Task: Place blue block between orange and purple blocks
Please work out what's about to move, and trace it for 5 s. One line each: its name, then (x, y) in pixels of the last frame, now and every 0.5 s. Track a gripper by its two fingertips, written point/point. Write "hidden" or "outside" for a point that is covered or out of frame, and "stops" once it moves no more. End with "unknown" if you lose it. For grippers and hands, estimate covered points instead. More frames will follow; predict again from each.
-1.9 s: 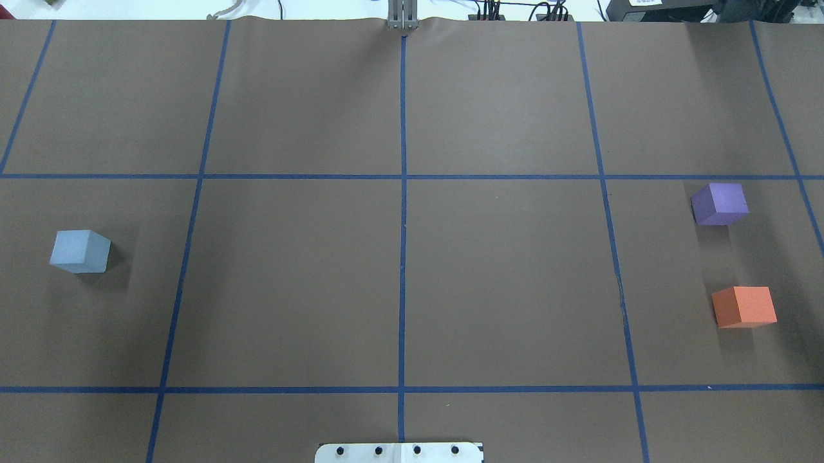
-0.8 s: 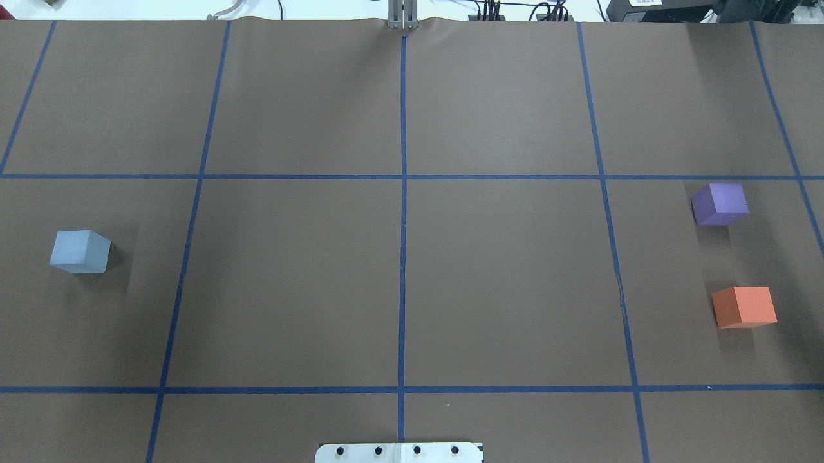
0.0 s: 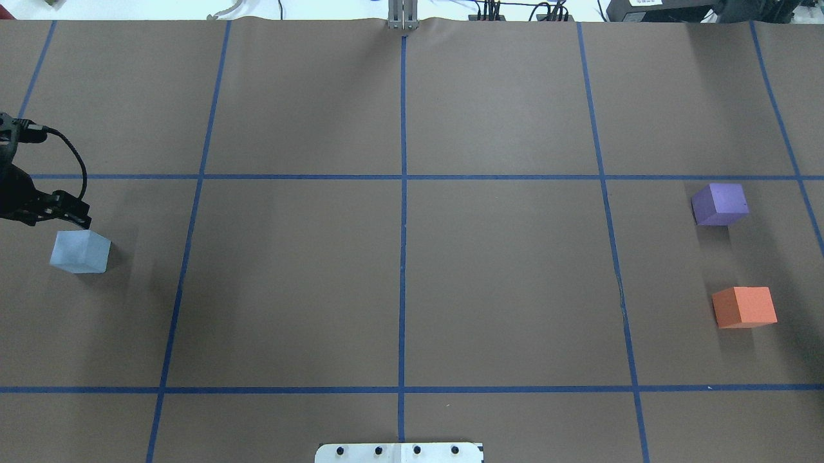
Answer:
light blue block: (81, 252) (81, 252) (127, 239) (176, 225) (344, 225) (464, 246) (502, 258) stops
robot's left gripper: (36, 221)/(86, 225) (48, 238)/(97, 242) (57, 247)/(99, 250) (137, 223)/(166, 222) (328, 221)/(356, 217) (452, 238)/(480, 234) (482, 257)/(524, 252) (461, 236)/(513, 229) (369, 210)/(425, 204) (228, 202)/(285, 205) (220, 206)/(278, 210)
robot's right gripper: outside outside outside outside (807, 211)/outside (801, 216)/outside (789, 213)/outside (757, 192)/(797, 184) (636, 186)/(678, 188) (521, 231)/(568, 239) (494, 248)/(543, 253)

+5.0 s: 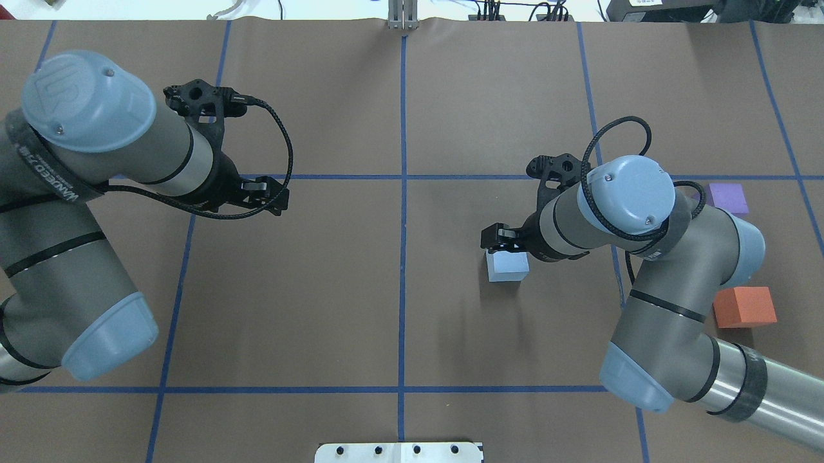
light blue block: (507, 260) (507, 260) (508, 261) (532, 259) (611, 246) (692, 247) (751, 256) (755, 250) (747, 248) (739, 252) (732, 256)
robot's left gripper: (220, 206)/(278, 210) (222, 206)/(279, 210) (222, 206)/(280, 210) (223, 206)/(280, 210) (224, 207)/(281, 210) (227, 207)/(285, 209) (233, 207)/(290, 208) stops
robot's right gripper: (494, 248)/(543, 253) (492, 252)/(540, 248) (489, 255)/(536, 250) (489, 257)/(520, 253) (545, 230)/(574, 228) (683, 240)/(713, 239) (735, 247)/(764, 248) (741, 243)/(771, 245) (727, 233)/(756, 236) (721, 239)/(750, 241) (714, 248)/(742, 250)

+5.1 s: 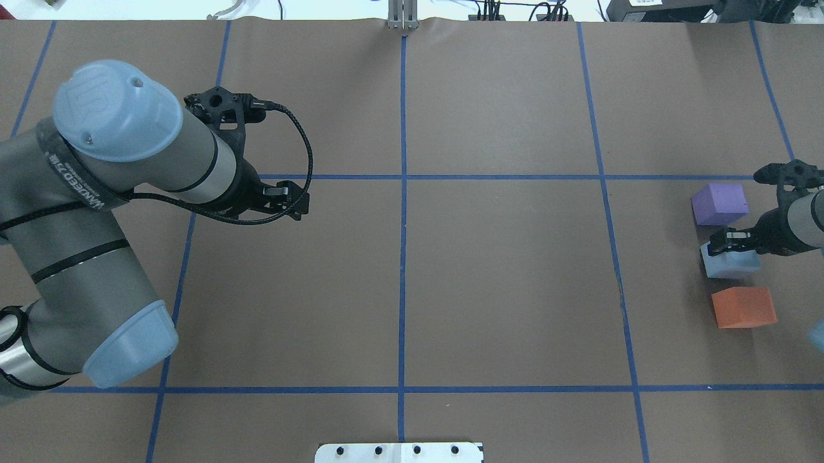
robot's left gripper: (240, 213)/(297, 214) (244, 218)/(301, 219) (245, 218)/(301, 219) (219, 199)/(277, 203) (48, 155)/(106, 167) outside outside outside outside stops
robot's right gripper: (712, 249)/(740, 251) (701, 246)/(736, 247) (717, 243)/(764, 245) (795, 216)/outside outside outside outside stops

